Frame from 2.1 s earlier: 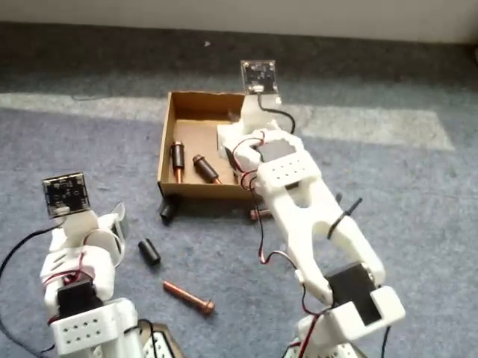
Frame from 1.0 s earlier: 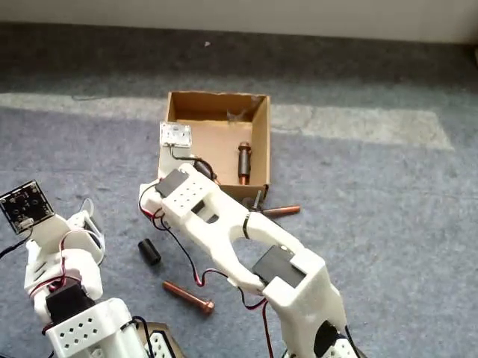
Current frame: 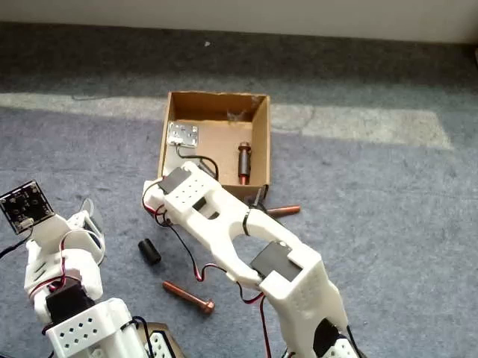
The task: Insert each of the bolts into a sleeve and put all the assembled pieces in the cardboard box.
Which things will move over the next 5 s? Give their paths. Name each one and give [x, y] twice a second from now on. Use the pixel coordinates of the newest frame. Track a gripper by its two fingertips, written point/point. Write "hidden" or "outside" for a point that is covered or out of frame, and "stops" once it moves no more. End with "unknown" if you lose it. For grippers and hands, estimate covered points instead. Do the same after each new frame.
black sleeve: hidden [187, 226] hidden hidden hidden hidden hidden hidden [296, 198] [248, 204] [228, 207]
copper bolt: [189, 297] [189, 297] [189, 297] [189, 297] [189, 297] [189, 297] hidden hidden hidden [193, 147] [217, 161]
left gripper: [62, 218]/[90, 199] [62, 218]/[90, 199] [78, 208]/[109, 193] [120, 211]/[154, 221] [166, 242]/[175, 274] [191, 274]/[184, 307] [200, 288]/[195, 304] [200, 244]/[203, 254] [198, 186]/[211, 194] [185, 142]/[202, 145] [210, 156]/[226, 158]
right gripper: [164, 212]/[185, 205] [177, 221]/[195, 215] [211, 215]/[228, 210] [281, 196]/[297, 198] [329, 186]/[343, 194] [334, 186]/[347, 194] [334, 186]/[347, 194] [312, 191]/[328, 196] [285, 197]/[305, 199] [237, 207]/[258, 198] [218, 214]/[232, 195]

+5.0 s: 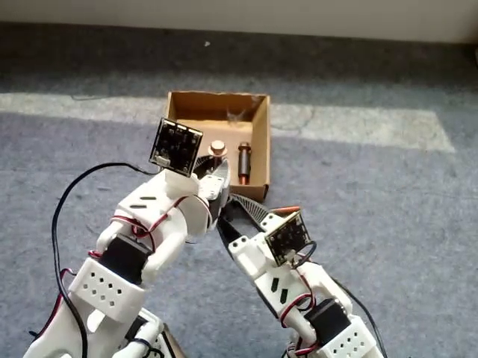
black sleeve: [228, 207] hidden hidden hidden [226, 209] [226, 209] [243, 190] [238, 151] hidden hidden [199, 162]
copper bolt: [217, 161] [225, 171] [227, 177] [224, 179] [221, 181] [225, 200] [243, 189] [238, 152] [218, 138] hidden [194, 147]
assembled bolt and sleeve: hidden [206, 171] [206, 171] [206, 171] [206, 171] [206, 171] [206, 171] [206, 171] [204, 173] hidden [198, 177]
left gripper: [210, 156]/[226, 158] [217, 165]/[236, 168] [219, 170]/[239, 173] [216, 171]/[235, 175] [213, 173]/[232, 176] [194, 173]/[227, 180] [134, 177]/[174, 175] [87, 201]/[122, 187] [72, 216]/[104, 198] [51, 220]/[77, 198] [42, 220]/[67, 196]
right gripper: [218, 214]/[232, 195] [221, 214]/[237, 196] [221, 214]/[237, 196] [220, 215]/[235, 197] [218, 215]/[233, 197] [216, 215]/[233, 196] [232, 192]/[251, 180] [227, 152]/[248, 146] [210, 145]/[232, 139] [172, 188]/[200, 182] [140, 222]/[168, 216]

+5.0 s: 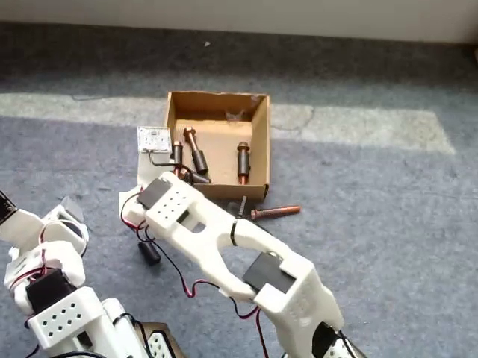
black sleeve: [149, 251] [149, 251] [177, 251] [204, 251] [232, 251] hidden hidden hidden hidden hidden hidden
right gripper: [140, 222]/[168, 216] [138, 252]/[164, 242] [167, 252]/[189, 242] [196, 253]/[215, 242] [225, 253]/[240, 242] [228, 256]/[238, 242] [231, 260]/[236, 243] [233, 260]/[234, 241] [227, 248]/[236, 232] [219, 243]/[233, 227] [215, 243]/[228, 228]

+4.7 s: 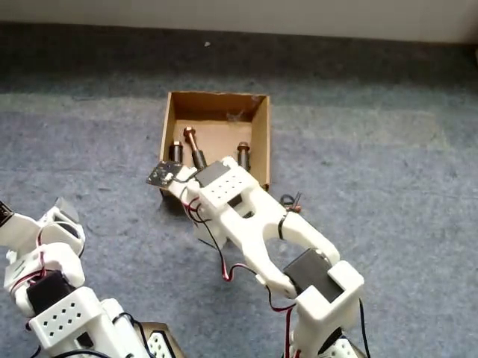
copper bolt: [275, 213] [275, 213] hidden [275, 213] [275, 213] hidden hidden hidden [255, 189] [191, 188] [151, 210]
left gripper: [37, 222]/[61, 197] [37, 222]/[61, 197] [58, 210]/[87, 190] [152, 183]/[190, 190] [228, 192]/[257, 214] [268, 196]/[292, 223] [277, 203]/[291, 219] [275, 194]/[285, 203] [252, 177]/[266, 181] [183, 181]/[197, 178] [136, 203]/[153, 199]
right gripper: [214, 245]/[229, 226] [216, 242]/[228, 229] [243, 215]/[256, 204] [320, 207]/[337, 205] [369, 210]/[385, 215] [382, 210]/[397, 218] [382, 210]/[397, 218] [382, 210]/[397, 218] [382, 210]/[397, 217] [376, 209]/[392, 215] [360, 206]/[378, 211]

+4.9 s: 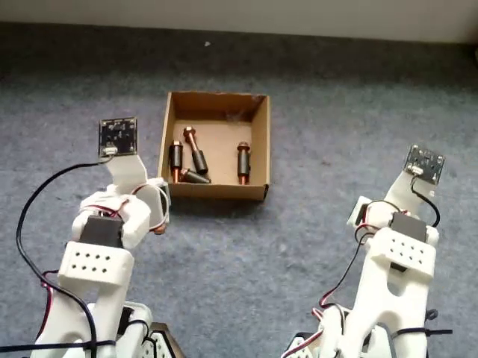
copper bolt: [153, 211] [141, 207] [139, 206] [139, 206] [143, 202] [149, 198] [158, 195] [185, 199] [185, 201] [185, 203] [183, 216]
cardboard box: [214, 145] [214, 145] [214, 145] [214, 145] [214, 145] [214, 145] [217, 144] [230, 136] stops
assembled bolt and sleeve: [177, 161] [177, 161] [177, 161] [177, 161] [177, 161] [177, 161] [179, 161] [191, 158] stops
assembled bolt and sleeve: [198, 177] [198, 177] [198, 177] [198, 177] [198, 177] [198, 177] [201, 177] [217, 175] stops
assembled bolt and sleeve: [244, 163] [244, 163] [244, 163] [244, 163] [244, 163] [244, 163] [247, 160] [258, 148] stops
left gripper: [145, 203]/[159, 199] [98, 205]/[127, 196] [88, 196]/[115, 211] [113, 187]/[124, 215] [129, 189]/[137, 212] [141, 194]/[149, 209] [156, 197]/[164, 207] [181, 194]/[189, 207] [176, 191]/[183, 207] [171, 187]/[177, 207] [167, 183]/[178, 205]
right gripper: [363, 207]/[379, 213] [349, 200]/[370, 206] [341, 199]/[363, 205] [339, 202]/[360, 208] stops

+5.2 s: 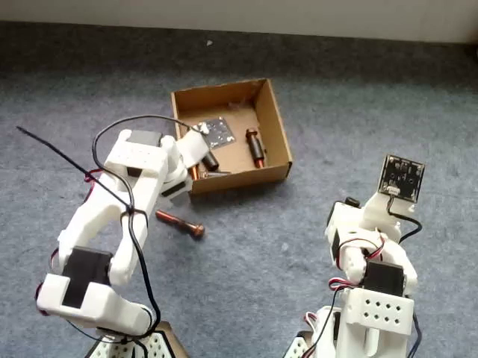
black sleeve: [351, 205] [351, 205] [351, 205] [349, 205] [330, 203] [286, 192] [235, 198] [222, 202] [221, 204] stops
copper bolt: [181, 224] [181, 224] [181, 224] [181, 224] hidden [185, 155] [187, 142] [202, 150] [209, 162] [210, 173] [210, 179]
left gripper: [166, 181]/[180, 204] [176, 205]/[179, 239] [185, 215]/[184, 244] [190, 218]/[191, 233] [184, 190]/[192, 202] [179, 156]/[194, 160] [177, 134]/[199, 136] [192, 140]/[213, 143] [199, 151]/[221, 156] [199, 161]/[223, 167] [200, 167]/[222, 173]
right gripper: [338, 202]/[360, 208] [338, 202]/[360, 208] [338, 202]/[360, 208] [336, 202]/[357, 208] [317, 202]/[339, 204] [273, 189]/[295, 189] [221, 197]/[242, 189] [208, 204]/[228, 191] [208, 206]/[226, 192] stops

